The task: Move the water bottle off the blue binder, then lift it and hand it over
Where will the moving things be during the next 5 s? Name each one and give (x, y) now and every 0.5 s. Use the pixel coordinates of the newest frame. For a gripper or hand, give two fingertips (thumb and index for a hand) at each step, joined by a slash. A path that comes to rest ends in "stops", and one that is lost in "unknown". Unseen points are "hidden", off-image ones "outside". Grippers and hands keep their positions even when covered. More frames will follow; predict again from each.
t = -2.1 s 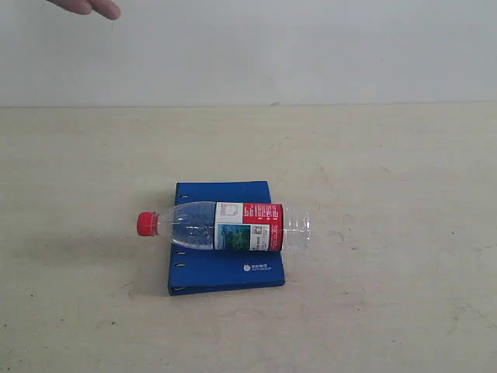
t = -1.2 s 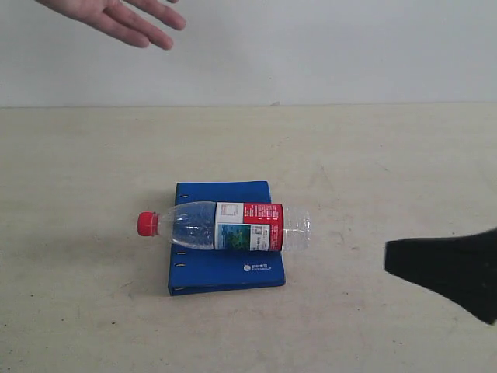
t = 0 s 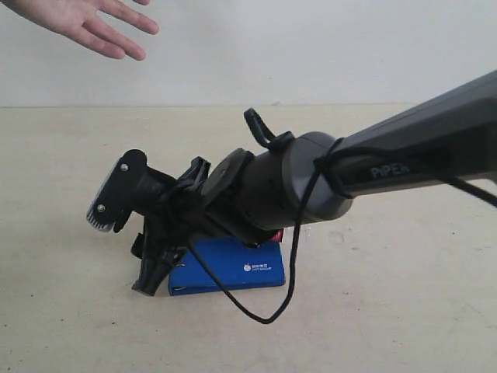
clear water bottle with red cap: (227, 220) (228, 206) hidden hidden (301, 131) (301, 132) (301, 133) (302, 135) (303, 138) (303, 139) (300, 135)
human hand: (148, 2)/(158, 30) (149, 0)/(164, 24) (145, 0)/(163, 21) (144, 0)/(162, 19) outside outside (82, 0)/(102, 10) (83, 0)/(100, 15) (85, 0)/(96, 22) (84, 0)/(93, 26) (74, 0)/(92, 23)
robot's right gripper: (139, 248)/(157, 212) (155, 205)/(170, 170) (206, 184)/(211, 175) (238, 74)/(239, 73) (293, 165)/(293, 164) (245, 134)/(262, 114) (295, 149)/(310, 126) (282, 133)/(312, 88) (266, 152)/(299, 112) (294, 163)/(309, 138) (288, 154)/(310, 136)

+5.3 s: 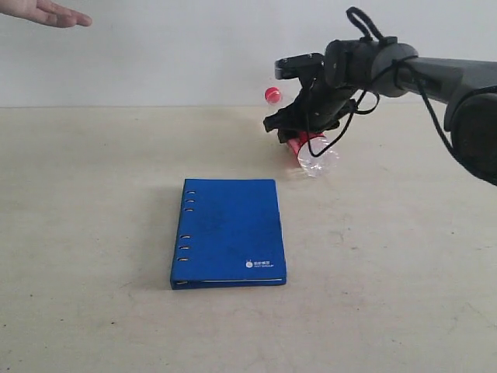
clear water bottle with red cap: (299, 132) (322, 75) (446, 43) hidden (453, 129) (392, 114) (377, 71) (362, 46) (353, 55) (344, 65) (342, 69)
human hand: (68, 0)/(91, 21) (68, 0)/(91, 16) (68, 0)/(90, 19) (70, 0)/(91, 21) (85, 2)/(92, 26) (85, 2)/(92, 25) (85, 1)/(91, 23) (85, 1)/(91, 25) (86, 5)/(91, 29) (86, 8)/(91, 33) (87, 8)/(91, 33)
robot's right gripper: (282, 137)/(309, 131) (303, 82)/(331, 74) (409, 83)/(448, 71) outside (396, 143)/(435, 136) (375, 123)/(409, 117) (370, 53)/(403, 53) (342, 53)/(369, 55) (325, 62)/(352, 64) (322, 65)/(360, 64) (311, 47)/(352, 36)

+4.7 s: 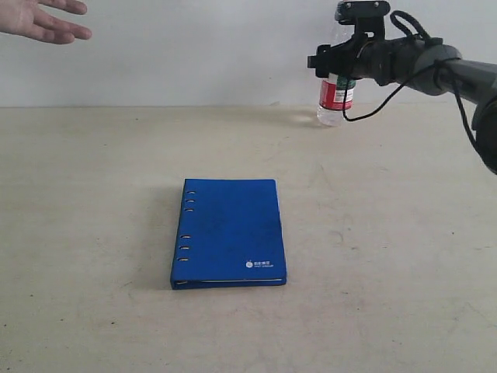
blue ring binder: (230, 234) (230, 234) (230, 234) (230, 234) (230, 234) (230, 234) (230, 234) (230, 234) (227, 234) (217, 231) (217, 223)
human hand: (86, 9)/(91, 34) (87, 8)/(92, 33) (85, 8)/(90, 33) (125, 5)/(134, 32) (140, 3)/(150, 30) (148, 1)/(158, 27) (153, 0)/(166, 24) (155, 0)/(172, 20) (157, 0)/(173, 20) (161, 1)/(166, 20) (160, 4)/(163, 25)
robot's left gripper: outside outside outside outside outside outside (89, 263)/(93, 261) (154, 240)/(179, 224) (164, 240)/(187, 222) (170, 231)/(191, 214) (167, 229)/(189, 213)
robot's right gripper: (320, 60)/(359, 59) (316, 37)/(357, 20) (352, 24)/(392, 10) (338, 143)/(338, 143) (410, 144)/(411, 144) (343, 221)/(380, 231) (291, 204)/(322, 216) (264, 190)/(291, 204) (262, 206)/(287, 222) (233, 201)/(250, 217) (231, 210)/(238, 214)

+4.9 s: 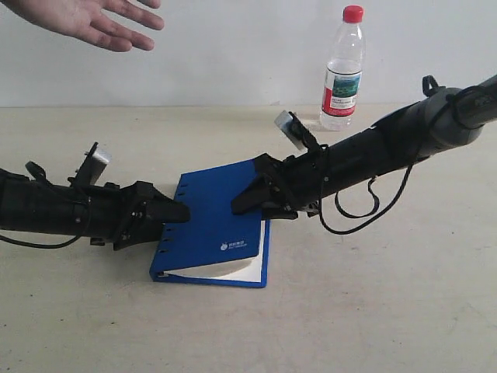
blue ring binder: (216, 225) (223, 215) (230, 213) (233, 205) (235, 194) (224, 184) (207, 179) (166, 166) (88, 166) (46, 169) (74, 105)
human hand: (160, 3)/(163, 25) (158, 6)/(162, 27) (152, 4)/(156, 25) (148, 2)/(152, 23) (144, 2)/(149, 24) (140, 2)/(147, 21) (136, 1)/(148, 13) (149, 6)/(155, 25) (179, 23)/(171, 62) (174, 42)/(181, 69) (120, 60)/(177, 33)
robot's left gripper: (168, 229)/(190, 213) (149, 221)/(171, 205) (174, 215)/(183, 195) (179, 210)/(185, 191) (212, 211)/(221, 197) (206, 133)/(213, 130) (196, 146)/(204, 149) (146, 150)/(157, 160) (37, 181)/(54, 196) (5, 126)/(25, 129) (28, 48)/(45, 49)
robot's right gripper: (230, 208)/(243, 216) (242, 201)/(243, 202) (250, 198)/(251, 198) (249, 166)/(249, 166) (246, 182)/(246, 182) (235, 172)/(249, 179) (280, 206)/(301, 208) (309, 211)/(312, 212) (375, 4)/(375, 4) outside outside

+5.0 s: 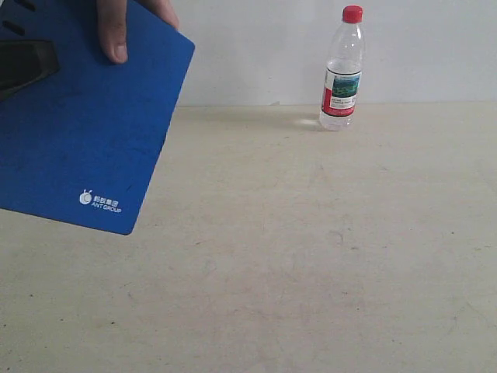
blue ring binder: (74, 105) (154, 58) (142, 85) (141, 88) (141, 90) (140, 92) (139, 96) (139, 100) (143, 101) stops
human hand: (120, 60)/(177, 33) (160, 13)/(175, 4) (155, 48)/(169, 23) (154, 51)/(168, 25) (153, 53)/(168, 26) (152, 55)/(167, 27) (152, 59)/(167, 30) (151, 64)/(168, 33) stops
robot's left gripper: (28, 48)/(45, 49) outside outside outside outside outside outside outside outside outside outside

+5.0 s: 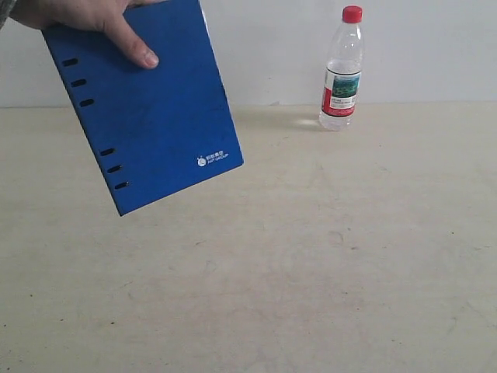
blue ring binder: (143, 102) (145, 96) (147, 90) (148, 90) (149, 93) (148, 91) (146, 93) (138, 87) (104, 67) (48, 50) (68, 56)
human hand: (155, 65)/(170, 33) (156, 58)/(172, 28) (158, 52)/(173, 22) (159, 52)/(175, 22) (161, 55)/(175, 25) (160, 53)/(175, 24) (159, 54)/(173, 25) (152, 48)/(167, 19) (134, 30)/(149, 4) outside outside

